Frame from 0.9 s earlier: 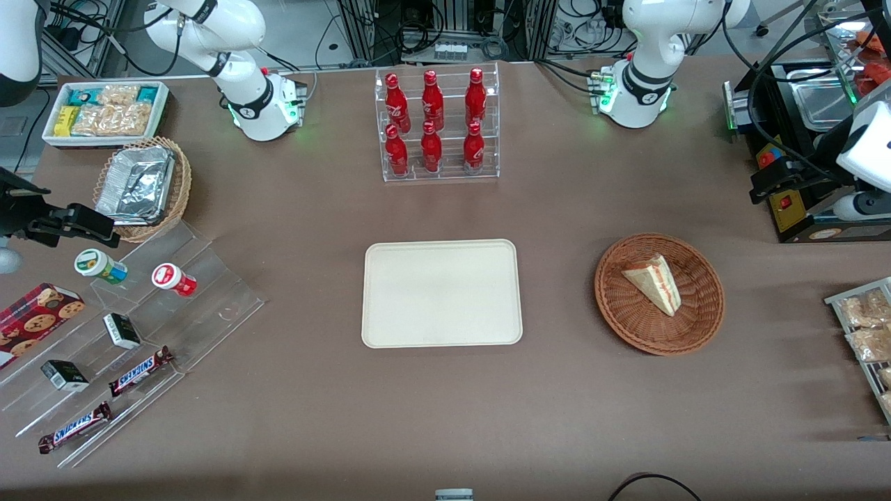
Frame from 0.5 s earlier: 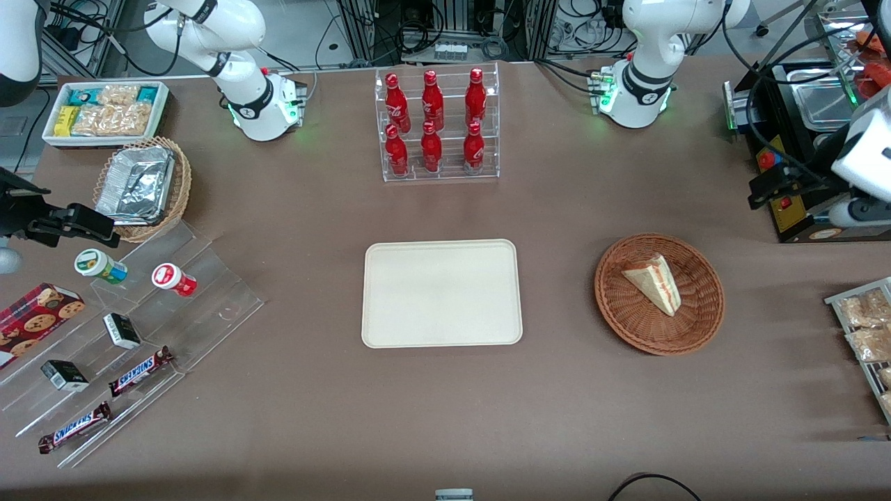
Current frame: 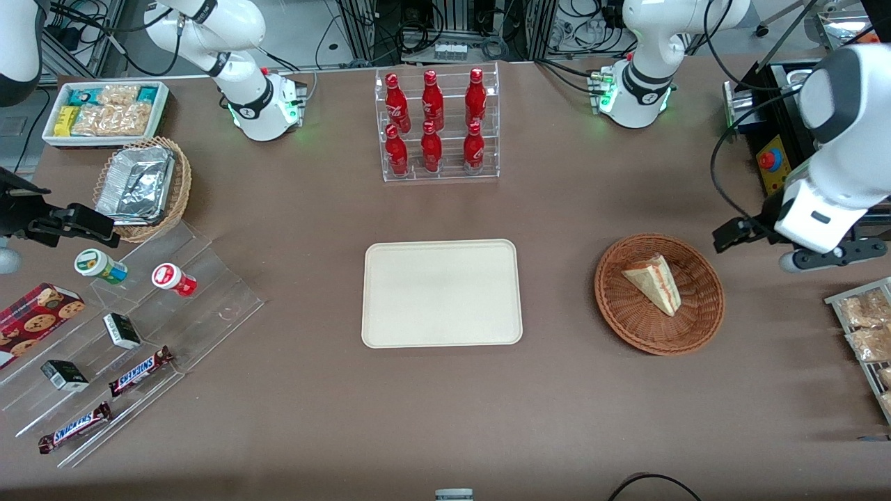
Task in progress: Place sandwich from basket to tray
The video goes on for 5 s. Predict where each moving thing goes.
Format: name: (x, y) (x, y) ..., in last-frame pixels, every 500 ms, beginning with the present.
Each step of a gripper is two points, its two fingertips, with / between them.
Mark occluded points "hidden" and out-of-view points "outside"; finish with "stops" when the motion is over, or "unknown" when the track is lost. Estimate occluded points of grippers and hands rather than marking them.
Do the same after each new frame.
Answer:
wrapped triangular sandwich: (654, 283) (654, 283) (654, 283) (654, 283) (654, 283) (654, 283) (658, 281) (627, 278) (565, 277) (502, 283) (482, 291)
gripper: (720, 247)/(768, 239) (693, 265)/(730, 247) (669, 274)/(700, 252) (648, 281)/(677, 260) (640, 279)/(669, 259) (645, 273)/(658, 264) (653, 268)/(661, 263) (620, 257)/(627, 254) (555, 251)/(562, 250) (497, 260)/(504, 260) (482, 271)/(489, 271)

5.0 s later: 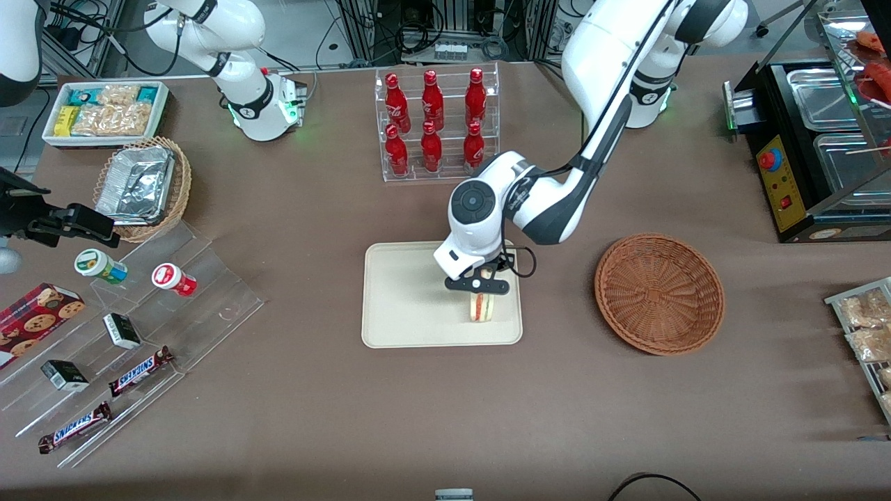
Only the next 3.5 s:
gripper: (482, 271)/(489, 272) (478, 275)/(485, 275) (473, 277)/(488, 278) (458, 282)/(496, 283) (479, 315)/(521, 311) (565, 330)/(610, 323) (652, 292)/(703, 288) (718, 219)/(775, 213)

